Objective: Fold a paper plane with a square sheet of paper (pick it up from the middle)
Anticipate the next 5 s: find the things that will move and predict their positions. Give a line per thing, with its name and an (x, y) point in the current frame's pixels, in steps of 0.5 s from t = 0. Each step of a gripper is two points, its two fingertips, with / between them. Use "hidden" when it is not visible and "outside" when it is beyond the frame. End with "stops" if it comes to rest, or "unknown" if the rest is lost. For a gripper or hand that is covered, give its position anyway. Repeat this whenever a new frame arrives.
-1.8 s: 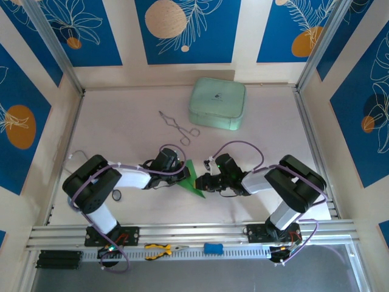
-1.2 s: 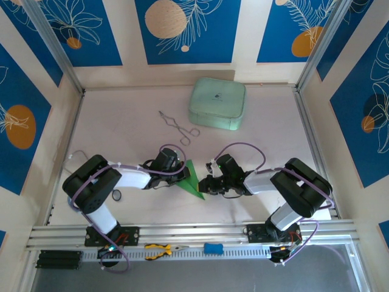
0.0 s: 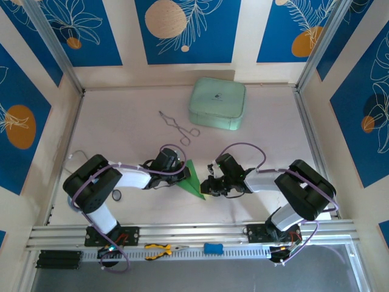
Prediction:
robot's right gripper: (201, 191)/(202, 192) (201, 192)/(203, 192) (201, 193)/(203, 193) (202, 194)/(203, 194) (203, 195)/(205, 195) (204, 196)/(205, 196) (205, 197)/(206, 197) (206, 198)/(207, 199) (206, 199)/(207, 199) (206, 200)/(208, 200) (211, 196)/(212, 196)

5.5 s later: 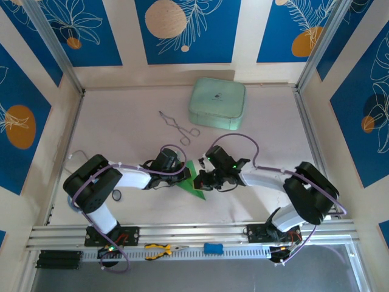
robot's right gripper: (195, 187)/(195, 187) (194, 190)/(195, 190) (197, 192)/(197, 192) (203, 197)/(203, 197) (209, 200)/(210, 200) (200, 187)/(200, 187) (192, 185)/(193, 185) (195, 188)/(196, 188) stops

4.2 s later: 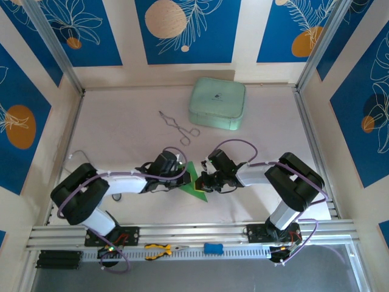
robot's left gripper: (191, 180)/(191, 180) (191, 181)/(192, 181) (190, 179)/(191, 179) (186, 172)/(186, 172) (180, 167)/(180, 167) (176, 163)/(176, 163) (170, 157)/(170, 157) (189, 169)/(189, 169) (188, 174)/(188, 174) stops

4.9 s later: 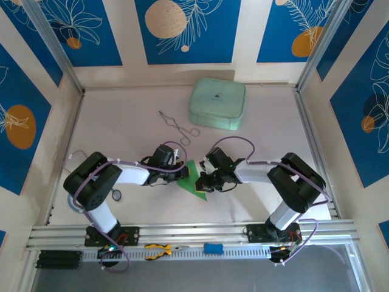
robot's right gripper: (197, 190)/(197, 190) (190, 184)/(190, 184) (203, 197)/(203, 197) (209, 199)/(209, 199) (198, 191)/(199, 191) (210, 193)/(211, 193) (214, 189)/(215, 189) (211, 189)/(212, 190) (206, 190)/(206, 190) (200, 193)/(200, 193) (212, 201)/(215, 202)

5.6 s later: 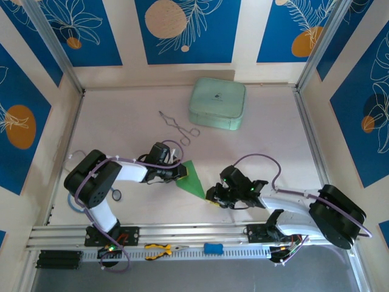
green folded paper: (187, 179) (187, 179) (187, 179) (187, 179) (187, 180) (191, 172) (197, 162) (205, 156) (216, 163) (203, 177) (201, 178)
robot's left gripper: (187, 174)/(187, 174) (186, 174)/(187, 174) (186, 174)/(187, 174) (186, 175)/(187, 175) (186, 175)/(186, 175) (185, 175)/(185, 175) (177, 170)/(183, 167) (163, 168)/(171, 166) (152, 173)/(161, 170) (139, 175)/(149, 171) (150, 180)/(156, 177)
robot's right gripper: (207, 198)/(212, 200) (207, 199)/(212, 202) (206, 199)/(211, 202) (203, 197)/(208, 200) (200, 194)/(205, 196) (199, 191)/(201, 192) (203, 189)/(203, 190) (214, 171)/(215, 171) (222, 177)/(223, 177) (201, 195)/(204, 193) (202, 184)/(208, 183)

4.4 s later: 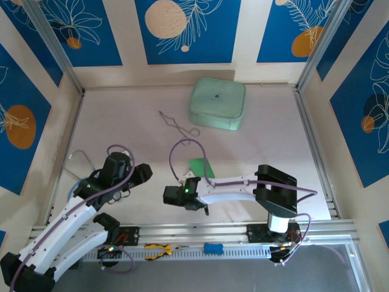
green folded paper: (203, 176) (201, 178) (200, 180) (198, 181) (196, 182) stops
robot's left gripper: (140, 174)/(149, 170) (148, 179)/(154, 176) (160, 179)/(166, 176) (165, 180)/(170, 177) (168, 182)/(171, 180) (183, 178)/(185, 177) (187, 179)/(188, 178) stops
robot's right gripper: (204, 192)/(205, 191) (197, 188)/(205, 185) (203, 179)/(204, 180) (197, 186)/(198, 186) (193, 184)/(195, 185) (207, 180)/(211, 182) (204, 181)/(209, 184) (202, 183)/(209, 186) (200, 177)/(206, 180) (198, 175)/(202, 177) (197, 174)/(201, 175)

